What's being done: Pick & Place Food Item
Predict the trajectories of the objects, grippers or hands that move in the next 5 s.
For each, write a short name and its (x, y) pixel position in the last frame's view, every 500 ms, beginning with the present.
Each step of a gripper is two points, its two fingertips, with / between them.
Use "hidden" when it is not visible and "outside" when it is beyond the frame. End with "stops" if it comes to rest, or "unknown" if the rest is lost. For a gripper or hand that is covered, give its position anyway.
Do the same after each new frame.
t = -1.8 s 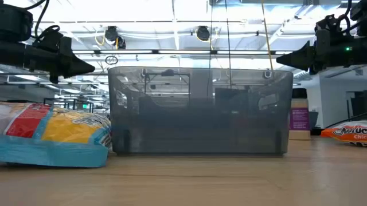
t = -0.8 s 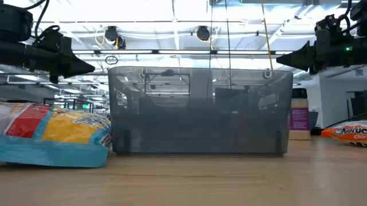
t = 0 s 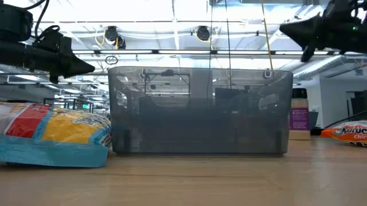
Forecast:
robot's left gripper: (96, 70)/(97, 68) (96, 70)/(97, 68) (97, 60)/(97, 57) (95, 50)/(95, 47) (96, 41)/(99, 28) (130, 44)/(138, 34) (113, 76)/(119, 71) (95, 111)/(102, 106) (99, 117)/(107, 113) (94, 130)/(103, 125) (101, 131)/(110, 126)
robot's right gripper: (278, 32)/(278, 32) (233, 2)/(233, 2) (202, 8)/(202, 8) (200, 11)/(200, 11) (200, 12)/(200, 12) (203, 3)/(204, 14) (202, 8)/(203, 22) (201, 13)/(202, 26) stops

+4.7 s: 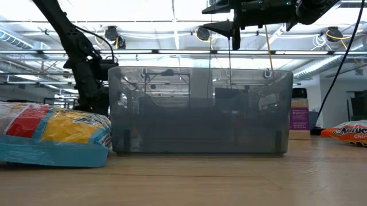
metal spoon with red handle: hidden hidden hidden hidden (126, 81) (145, 45) (161, 33) (167, 29) (169, 25) stops
robot's left gripper: (99, 132)/(108, 127) (101, 131)/(109, 126) (105, 129)/(107, 128) (114, 118)/(114, 118) (116, 74)/(116, 74) (135, 26)/(135, 26) (150, 17)/(150, 17) (153, 14)/(153, 14) (155, 12)/(155, 12) (155, 12)/(155, 11) (155, 11)/(159, 4)
robot's right gripper: (201, 13)/(202, 26) (201, 16)/(203, 28) (201, 18)/(203, 29) (201, 18)/(203, 29) (202, 13)/(203, 25) outside/(190, 4) (163, 15)/(164, 26) (159, 20)/(161, 32) (160, 24)/(160, 25) stops

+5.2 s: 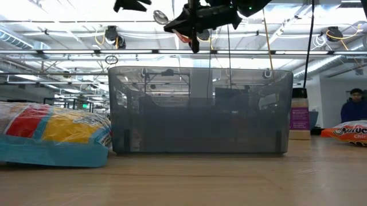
metal spoon with red handle: (173, 27) (187, 22) (184, 31) (181, 59) (182, 74) (183, 84) (181, 95) (183, 105) (184, 109) (182, 107) (181, 107)
robot's left gripper: (146, 10)/(150, 3) (126, 16)/(130, 8) (138, 25)/(140, 14) (148, 25)/(149, 12) (150, 23)/(150, 9) (149, 23)/(150, 9) (148, 25)/(149, 11) (148, 27)/(149, 14) stops
robot's right gripper: (165, 28)/(165, 28) (179, 23)/(179, 23) (179, 35)/(179, 35) (177, 64)/(177, 64) (177, 77)/(177, 77) (180, 89)/(180, 89) (181, 103)/(181, 103) (184, 113)/(184, 113) (185, 118)/(185, 118) (181, 116)/(181, 116) (181, 116)/(181, 116)

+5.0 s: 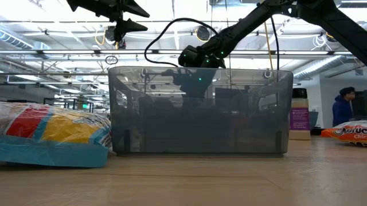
robot's left gripper: (148, 28)/(150, 16) (148, 28)/(150, 16) (148, 29)/(150, 17) (148, 29)/(150, 17) (148, 29)/(150, 17) (148, 29)/(150, 16) (147, 30)/(149, 18) (144, 56)/(149, 46) (159, 85)/(167, 76) (168, 99)/(176, 92) (160, 106)/(170, 101)
robot's right gripper: (181, 116)/(181, 116) (185, 116)/(185, 116) (184, 127)/(184, 127) (183, 127)/(183, 127) (179, 124)/(183, 126) (171, 118)/(177, 121) (164, 105)/(170, 110) (170, 80)/(173, 83) (199, 52)/(199, 52) (215, 57)/(215, 57) (215, 55)/(215, 55)

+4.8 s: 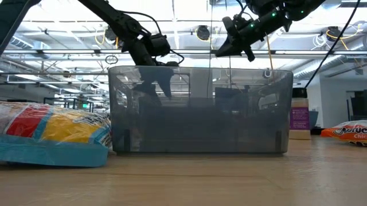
robot's left gripper: (162, 105)/(171, 100) (154, 108)/(164, 104) (155, 107)/(165, 103) (154, 107)/(164, 104) (154, 113)/(164, 110) (148, 115)/(158, 113) (162, 91)/(169, 89) (134, 66)/(140, 62) (89, 73)/(97, 69) (61, 84)/(70, 78) (58, 83)/(63, 76)
robot's right gripper: (215, 55)/(215, 55) (215, 55)/(215, 55) (215, 53)/(215, 53) (215, 53)/(215, 53) (215, 53)/(215, 53) (215, 53)/(215, 53) (215, 52)/(215, 52) (215, 52)/(215, 52) (214, 51)/(214, 52) (205, 58)/(207, 60) (183, 42)/(187, 52)

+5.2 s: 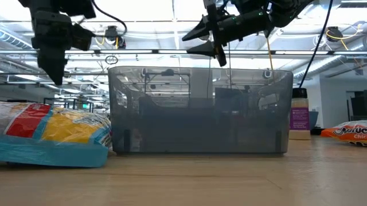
small yellow snack packet: hidden hidden hidden hidden hidden hidden hidden (72, 77) (116, 42) (142, 11) (135, 0)
robot's left gripper: (60, 87)/(62, 78) (51, 111)/(51, 103) (41, 114)/(44, 107) (42, 120)/(45, 114) (31, 129)/(32, 125) (25, 126)/(25, 125) (45, 103)/(45, 102) (99, 44)/(99, 44) (124, 15)/(124, 15) outside outside
robot's right gripper: (182, 40)/(186, 51) (182, 35)/(185, 48) (183, 39)/(186, 51) (183, 39)/(186, 51) (183, 39)/(186, 51) (183, 39)/(186, 51) (183, 41)/(186, 52) (184, 42)/(187, 53) (182, 33)/(184, 44) (180, 19)/(181, 31) outside

